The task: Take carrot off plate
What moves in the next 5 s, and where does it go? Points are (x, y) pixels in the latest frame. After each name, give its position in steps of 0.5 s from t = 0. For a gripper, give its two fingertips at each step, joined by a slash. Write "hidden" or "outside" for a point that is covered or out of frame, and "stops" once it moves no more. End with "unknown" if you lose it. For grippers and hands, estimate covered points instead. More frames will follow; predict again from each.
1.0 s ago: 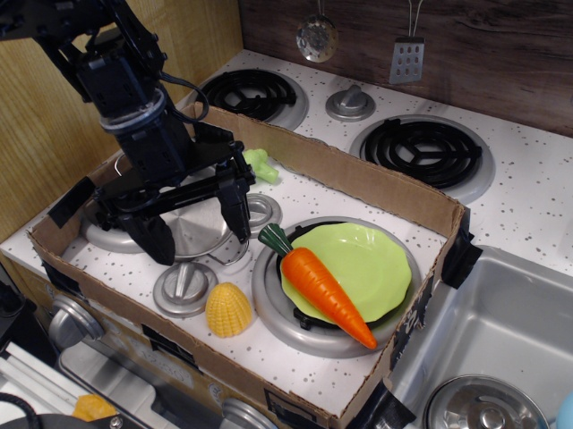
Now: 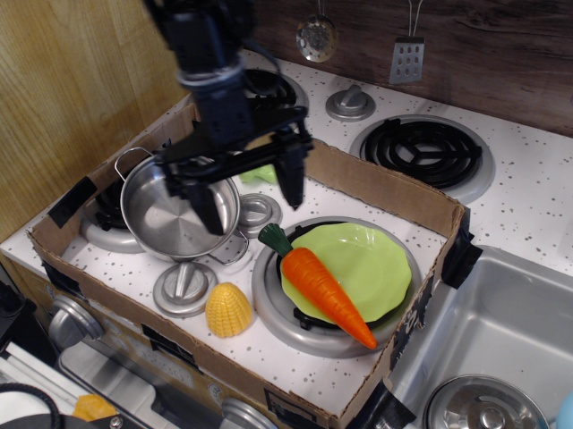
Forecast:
orange toy carrot: (317, 285) (317, 285) (317, 285) (319, 287) (329, 285) (326, 287) (308, 224) (271, 163) (248, 138) (224, 121) (202, 120)
light green plate: (346, 273) (346, 273) (346, 273) (346, 273) (340, 259) stops
black robot gripper: (217, 232)/(295, 206) (238, 257)/(311, 229) (260, 282)/(326, 252) (272, 288)/(324, 262) (290, 288)/(329, 263) (286, 289)/(326, 264) (270, 221)/(311, 202) (239, 156)/(282, 142) (222, 128)/(262, 118) (201, 109)/(237, 102) (178, 107)/(216, 101)

